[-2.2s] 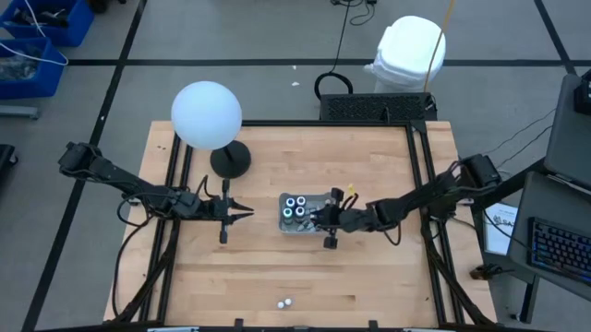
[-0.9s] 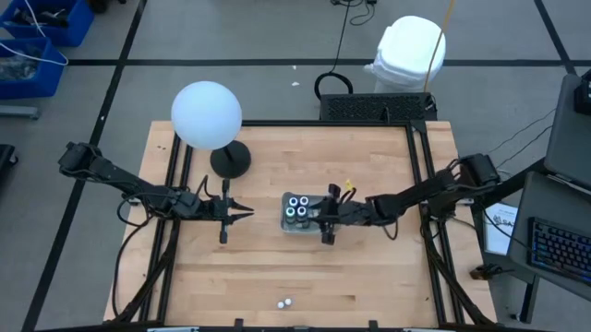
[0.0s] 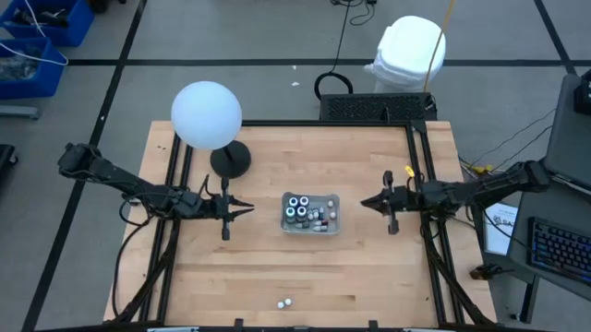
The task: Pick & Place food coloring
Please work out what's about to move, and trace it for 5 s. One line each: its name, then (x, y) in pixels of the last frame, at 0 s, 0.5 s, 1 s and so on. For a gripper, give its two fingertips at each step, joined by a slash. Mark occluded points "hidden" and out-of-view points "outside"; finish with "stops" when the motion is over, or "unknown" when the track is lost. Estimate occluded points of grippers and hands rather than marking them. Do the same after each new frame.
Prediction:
robot's left gripper: (255, 206)/(255, 209) (255, 203)/(256, 205) (253, 272)/(253, 273) (283, 307)/(282, 314) (286, 297)/(287, 312) (282, 293)/(284, 308) (281, 297)/(282, 312) (282, 296)/(282, 311) (283, 298)/(283, 313) (283, 298)/(284, 312) (284, 301)/(284, 307)

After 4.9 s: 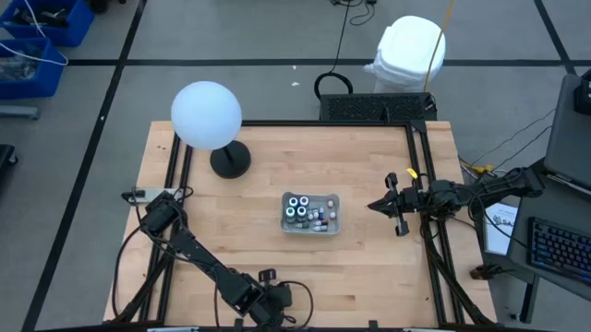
robot's left gripper: (283, 301)/(284, 308) (283, 293)/(283, 299) (291, 248)/(291, 254) (310, 226)/(309, 231) (316, 226)/(314, 231) (317, 226)/(315, 231) (329, 227)/(327, 232) (333, 212)/(331, 217) (332, 213)/(331, 217) (331, 214)/(330, 219) (334, 213)/(331, 222)

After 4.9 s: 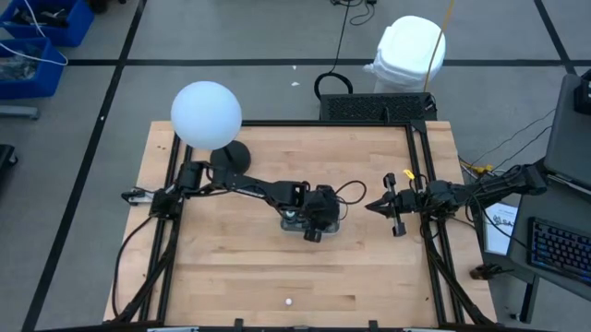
robot's left gripper: (332, 214)/(330, 222) (317, 211)/(313, 221) (257, 198)/(257, 199) (257, 207)/(257, 207) (248, 198)/(248, 198) (243, 187)/(243, 188) (244, 188)/(244, 189) (245, 190)/(245, 193) (245, 189)/(245, 191) (245, 182)/(245, 185) (245, 183)/(245, 186)
robot's right gripper: (365, 208)/(365, 208) (365, 208)/(365, 208) (365, 208)/(365, 208) (365, 209)/(365, 209) (366, 208)/(366, 208) (366, 208)/(366, 208) (334, 229)/(334, 229) (290, 277)/(287, 267) (291, 304)/(284, 289) (282, 313)/(277, 299) (285, 308)/(281, 294)

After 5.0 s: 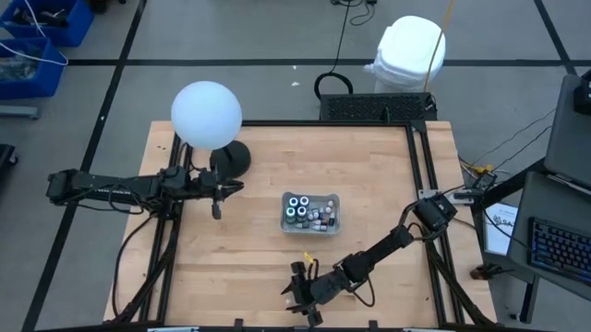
small white-capped food coloring bottle: (288, 302) (288, 302) (288, 302) (288, 302) (298, 281) (308, 261) (321, 225) (321, 208) (322, 206) (323, 213) (324, 221)
robot's right gripper: (285, 308)/(281, 294) (286, 308)/(283, 297) (288, 308)/(285, 298) (286, 305)/(284, 296) (286, 301)/(286, 298) (294, 282)/(293, 279) (321, 219)/(322, 216) (317, 205)/(318, 202) (317, 199)/(317, 196) (320, 207)/(320, 204) (325, 221)/(324, 218)

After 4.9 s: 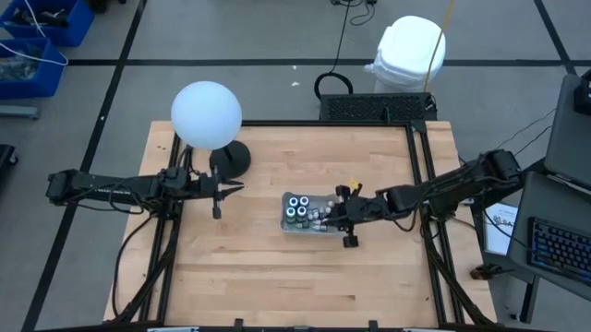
robot's left gripper: (245, 183)/(245, 186) (245, 183)/(245, 186) (245, 183)/(245, 186) (245, 183)/(245, 186) (245, 183)/(245, 186) (245, 183)/(245, 186) (244, 180)/(245, 183) (234, 177)/(234, 178) (228, 169)/(228, 169) stops
robot's right gripper: (324, 221)/(323, 218) (323, 219)/(323, 216) (324, 220)/(324, 218) (325, 221)/(325, 217) (322, 221)/(322, 215) (325, 219)/(324, 213) (350, 204)/(350, 204) (366, 203)/(365, 203) (371, 199)/(371, 199) stops

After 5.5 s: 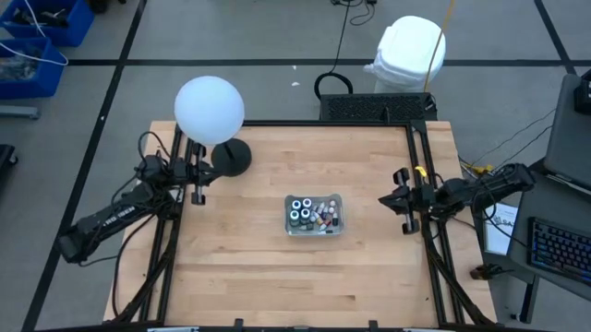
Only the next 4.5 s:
robot's left gripper: (226, 172)/(226, 172) (224, 179)/(224, 180) (230, 177)/(230, 177) (233, 182)/(233, 182) (235, 188)/(235, 188) (232, 205)/(232, 205) (236, 202)/(236, 202) (238, 198)/(237, 199) stops
robot's right gripper: (376, 202)/(376, 202) (375, 204)/(375, 204) (383, 193)/(383, 193) (375, 206)/(375, 206) (372, 187)/(372, 187) stops

